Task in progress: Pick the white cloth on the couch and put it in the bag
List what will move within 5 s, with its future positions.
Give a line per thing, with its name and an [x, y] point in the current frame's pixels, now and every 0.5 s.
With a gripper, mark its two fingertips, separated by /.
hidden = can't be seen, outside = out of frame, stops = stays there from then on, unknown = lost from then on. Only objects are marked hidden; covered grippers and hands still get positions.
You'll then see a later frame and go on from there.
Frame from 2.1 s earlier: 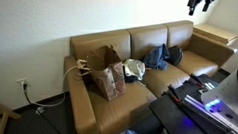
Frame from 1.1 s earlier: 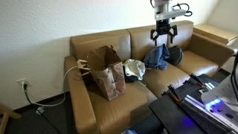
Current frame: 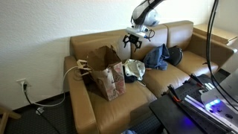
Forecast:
white cloth: [134, 68] [134, 68] [134, 68] [134, 68] [134, 68] [134, 69] [133, 67] [131, 62] [129, 58] [126, 52] [121, 45]
gripper: [134, 52]/[125, 48] [133, 55]/[125, 51] [134, 56]/[128, 52] [135, 62]/[131, 58] [136, 64]/[133, 60] [137, 65]/[135, 62] [140, 66]/[139, 64] [137, 64]/[136, 64] [129, 48]/[129, 48] [126, 31]/[126, 31] [123, 27]/[123, 27]

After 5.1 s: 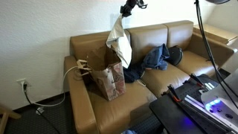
white cloth: [120, 43] [110, 28] [99, 22] [106, 18] [113, 20] [115, 21] [114, 23] [113, 20] [137, 19] [154, 23] [135, 22]
gripper: [120, 20]/[120, 20] outside outside outside outside outside outside outside outside outside outside

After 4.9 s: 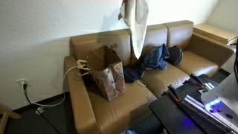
white cloth: [136, 22] [133, 24] [131, 26] [131, 26] [128, 26] [128, 27] [117, 26] stops

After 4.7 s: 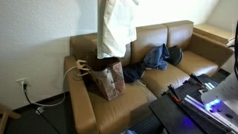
white cloth: [116, 27] [119, 29] [121, 32] [121, 35] [118, 32] [116, 27] [115, 22] [115, 17] [120, 18] [119, 26] [119, 35]

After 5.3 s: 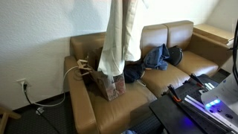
white cloth: [122, 39] [115, 43] [108, 47] [107, 50] [109, 53] [108, 59] [109, 62] [109, 64] [108, 63] [106, 63] [106, 63]
gripper: outside outside [101, 7]/[101, 7] [103, 18]/[103, 18] [107, 21]/[107, 21] [99, 32]/[99, 32] [101, 41]/[101, 42] [102, 43]/[103, 48] [98, 30]/[98, 37] [101, 33]/[100, 39] [104, 40]/[104, 45]

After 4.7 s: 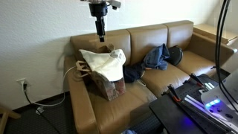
gripper: [103, 35]/[102, 41] [104, 43]/[104, 48] [105, 48]/[105, 52] [105, 47]/[105, 54] [104, 55]/[103, 62] [103, 55]/[102, 62] [107, 63]/[106, 67] [107, 67]/[107, 70] [103, 51]/[103, 57] [106, 42]/[107, 45] [113, 56]/[113, 57]

